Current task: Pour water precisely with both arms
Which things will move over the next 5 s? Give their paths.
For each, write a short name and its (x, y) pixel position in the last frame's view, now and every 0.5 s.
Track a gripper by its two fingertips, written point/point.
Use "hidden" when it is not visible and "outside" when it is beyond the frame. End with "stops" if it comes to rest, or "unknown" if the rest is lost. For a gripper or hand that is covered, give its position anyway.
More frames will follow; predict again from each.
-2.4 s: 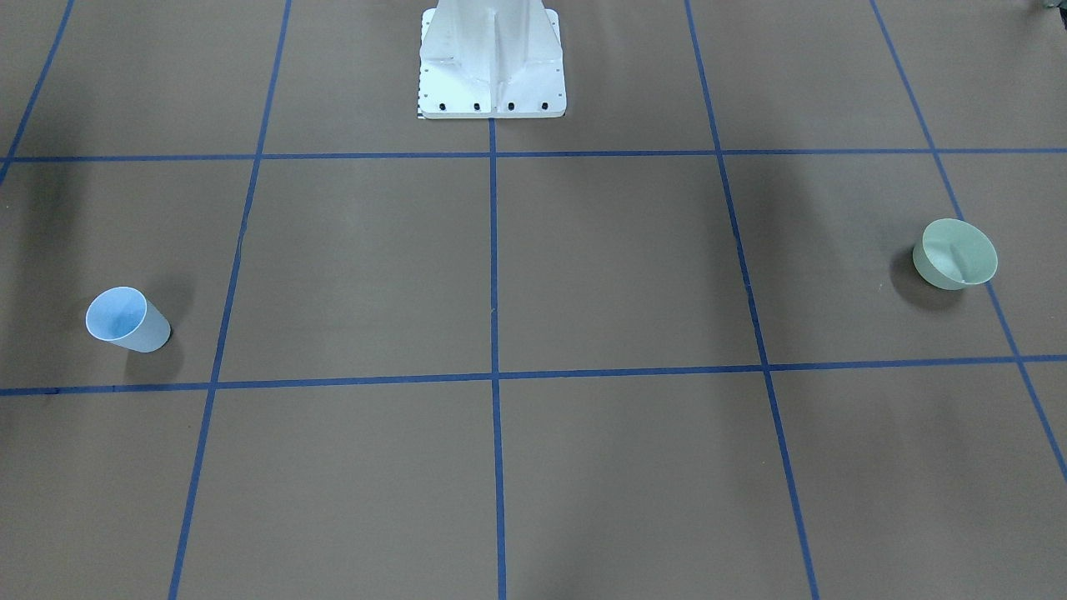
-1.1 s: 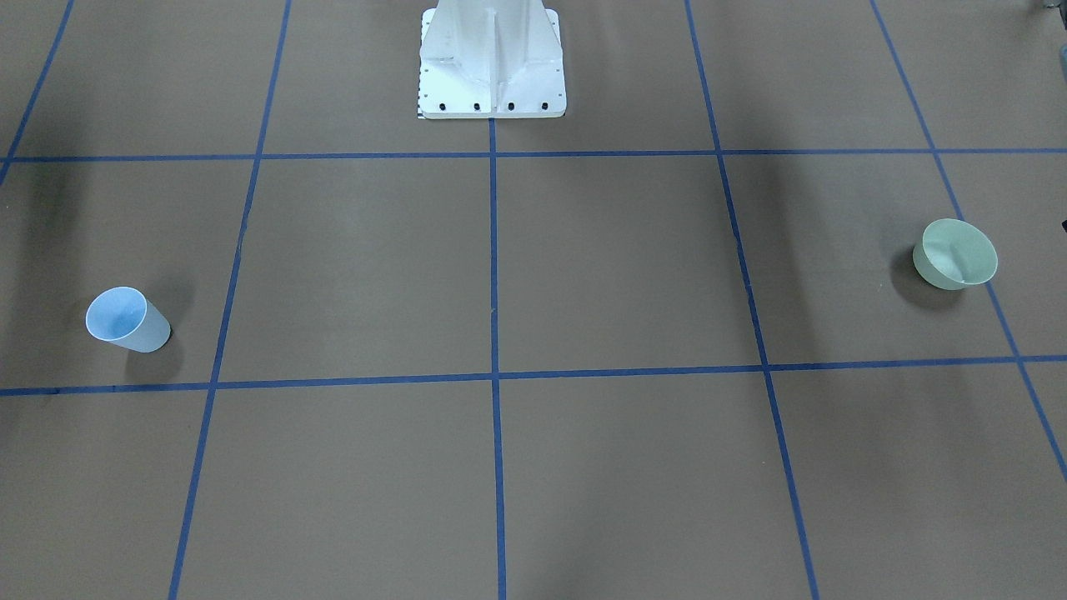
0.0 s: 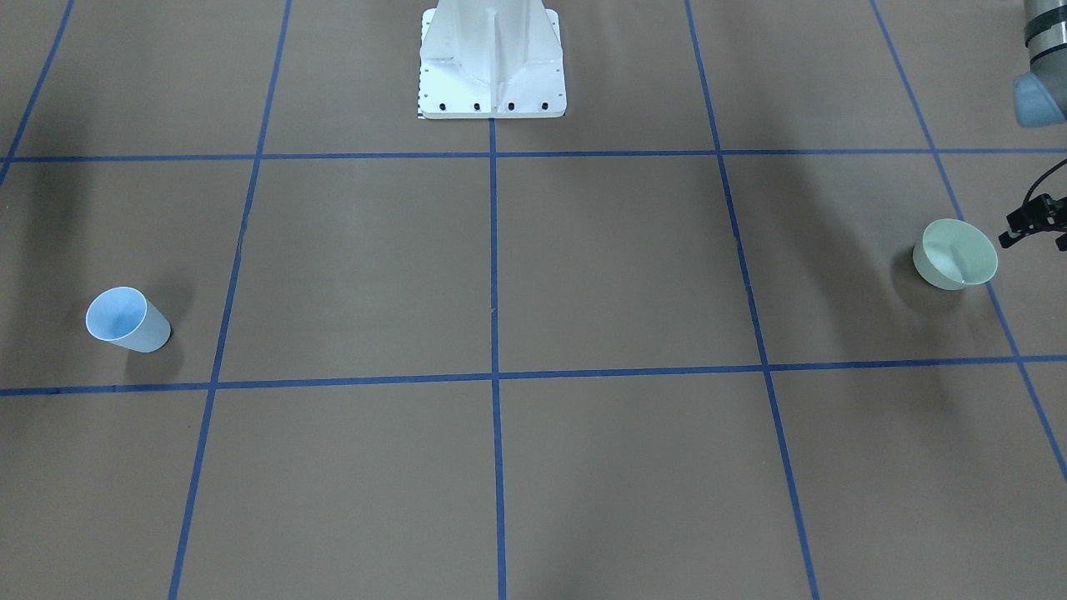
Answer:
pale green bowl: (955, 253) (955, 253) (955, 253) (955, 253) (945, 253) (900, 252) (830, 255) (707, 264) (584, 274) (504, 281) (499, 285)
robot's left gripper: (1060, 248)/(1006, 244) (1034, 255)/(983, 251) (1020, 256)/(974, 251) (1012, 256)/(971, 252) (1000, 257)/(973, 255) (951, 254)/(950, 254) (856, 252)/(855, 252) (699, 248)/(698, 248) (574, 262)/(573, 262) (541, 276)/(540, 276) (533, 281)/(531, 281)

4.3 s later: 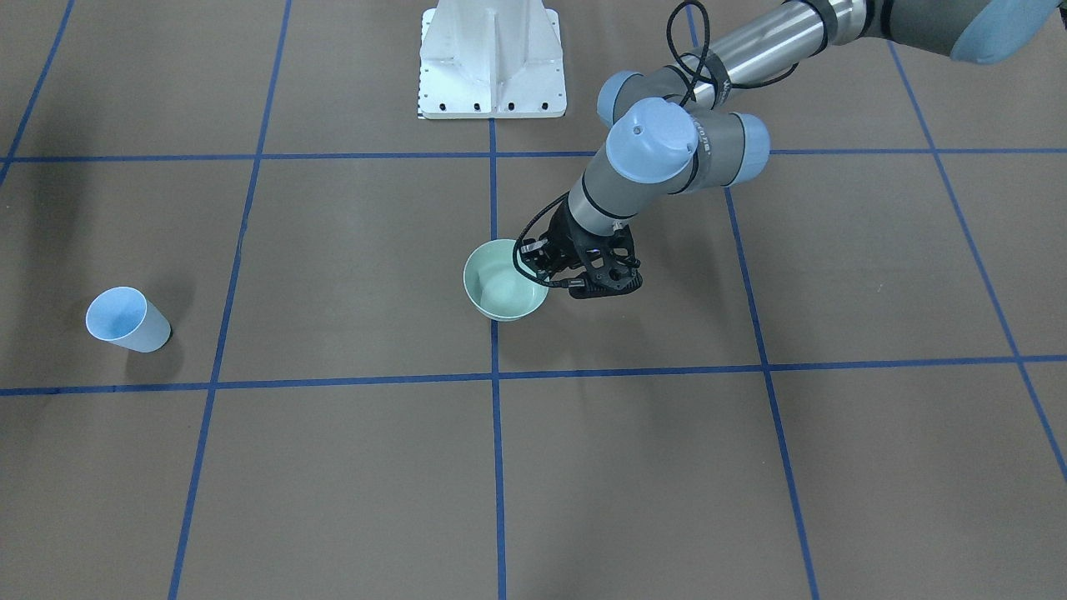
robot's left gripper: (544, 274)/(543, 274) (537, 278)/(536, 278) (529, 284)/(528, 284) (530, 285)/(529, 285) (536, 284)/(522, 285) (554, 278)/(504, 282) (597, 273)/(544, 281) (679, 260)/(630, 271) (793, 289)/(745, 297) (884, 316)/(829, 315) (944, 324)/(882, 317)
robot's right gripper: outside outside outside outside outside outside outside (33, 260)/outside (135, 256)/(73, 290) (130, 256)/(68, 290) (124, 268)/(63, 301)

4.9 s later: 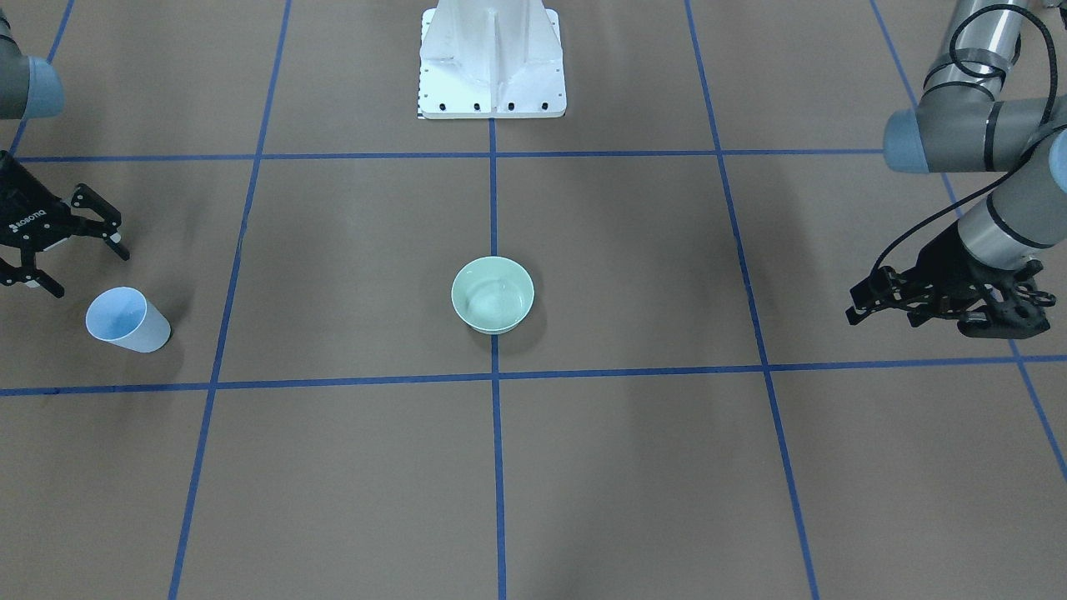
light blue cup: (127, 318) (127, 318) (127, 318) (127, 318) (127, 318) (127, 318) (128, 318) (170, 315) (249, 307) (329, 300) (384, 287)
robot's left gripper: (935, 325)/(874, 319) (951, 319)/(889, 311) (955, 319)/(893, 312) (961, 322)/(898, 316) (961, 322)/(898, 316) (962, 322)/(899, 317) (962, 322)/(899, 317) stops
robot's right gripper: (121, 264)/(60, 298) (147, 272)/(87, 305) (157, 277)/(99, 309) (161, 292)/(101, 323) (162, 306)/(101, 335) (165, 310)/(103, 340) (163, 314)/(110, 340) (164, 311)/(118, 335) (200, 328)/(152, 353) (328, 317)/(281, 339) (420, 275)/(379, 293)

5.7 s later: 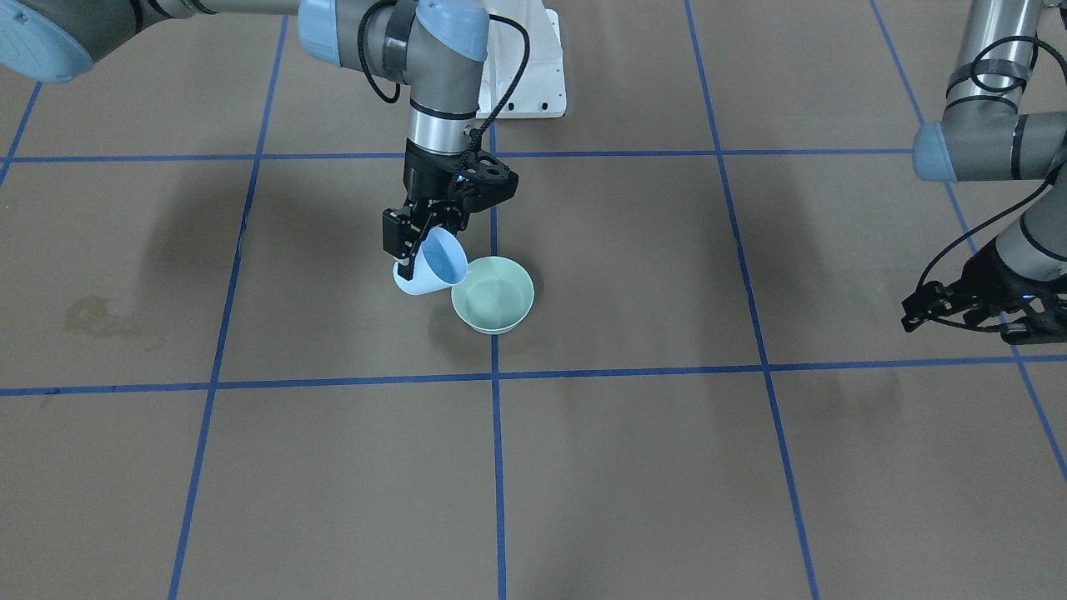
light blue cup: (430, 263) (432, 265) (433, 266) (433, 267) (433, 267) (434, 267) (436, 266) (437, 265) (438, 264) (377, 264) (279, 264)
robot's right gripper: (438, 259)/(407, 275) (438, 264)/(414, 280) (433, 261)/(416, 276) (434, 265)/(421, 279) (431, 259)/(421, 271) (430, 264)/(424, 275) (431, 260)/(427, 271) (430, 262)/(429, 272) (431, 262)/(428, 269) (424, 252)/(402, 254) (347, 245)/(301, 248)

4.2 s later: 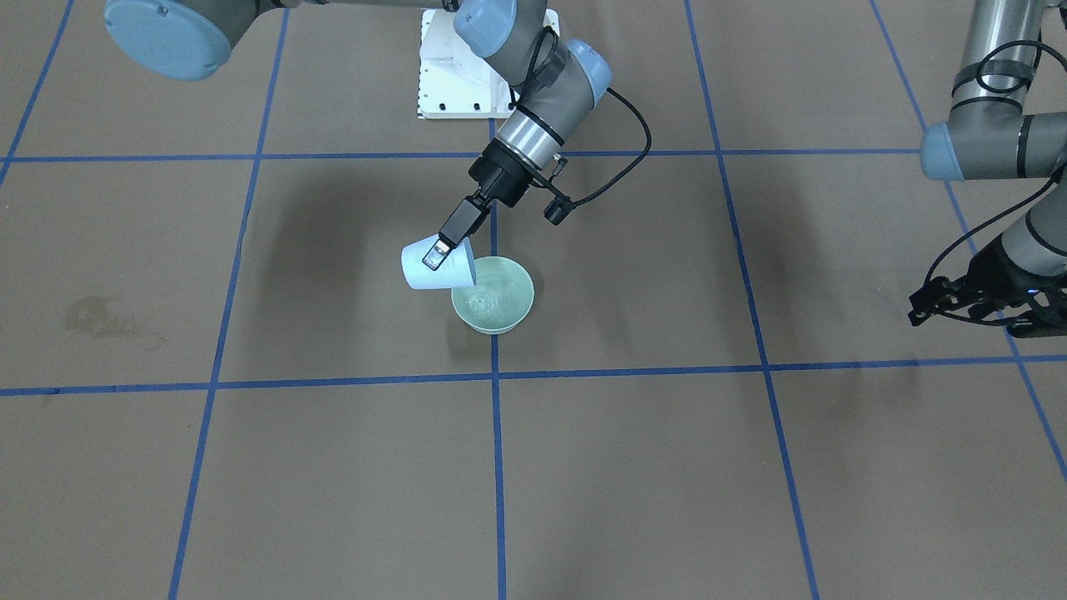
light blue cup: (438, 263) (340, 264) (242, 265) (150, 264) (73, 262) (31, 276) (38, 285) (44, 294) (50, 301) stops
robot's right gripper: (435, 260)/(427, 264) (403, 248)/(370, 249) (307, 254)/(255, 257) (166, 270)/(108, 275) (95, 264)/(43, 267) (62, 285)/(14, 287) (61, 305)/(15, 304) (77, 310)/(32, 310) (83, 309)/(37, 309) (87, 307)/(34, 307) (90, 300)/(29, 300)

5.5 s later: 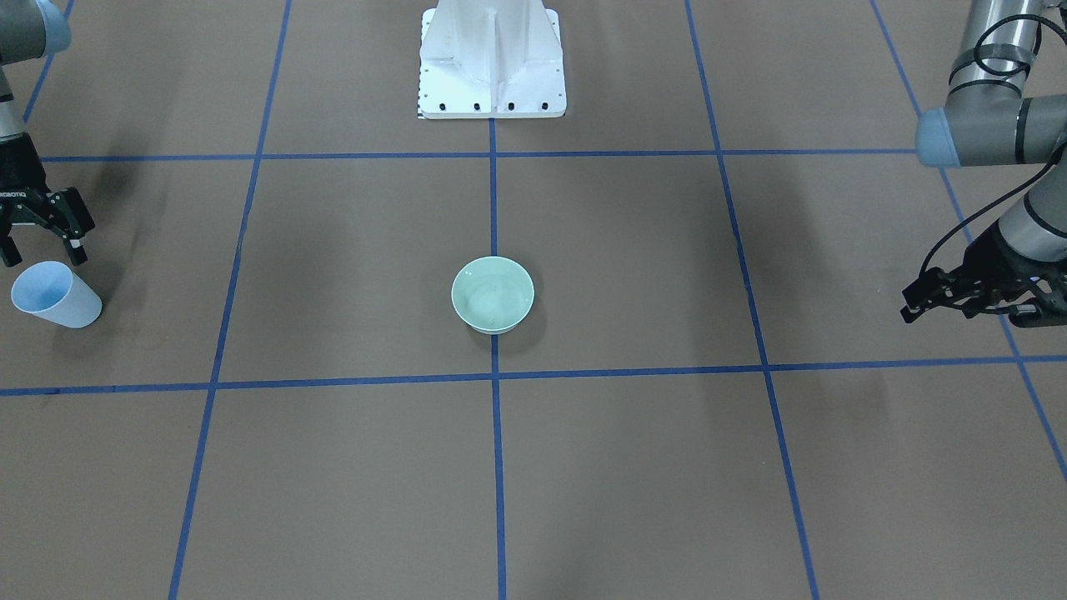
pale green bowl: (492, 295) (492, 295) (492, 295) (492, 295) (492, 295) (493, 294) (495, 292) (496, 290) (602, 283) (751, 272) (859, 265)
robot's left gripper: (962, 315)/(905, 317) (952, 313)/(895, 317) (812, 289)/(761, 295) (636, 255)/(582, 262) (564, 257)/(509, 262) (555, 268)/(505, 273) (543, 276)/(514, 280) (526, 280)/(524, 280) (633, 270)/(632, 270) (802, 263)/(801, 263) (904, 270)/(902, 270)
robot's right gripper: (77, 265)/(15, 266) (76, 225)/(14, 230) (15, 226)/outside outside outside stops

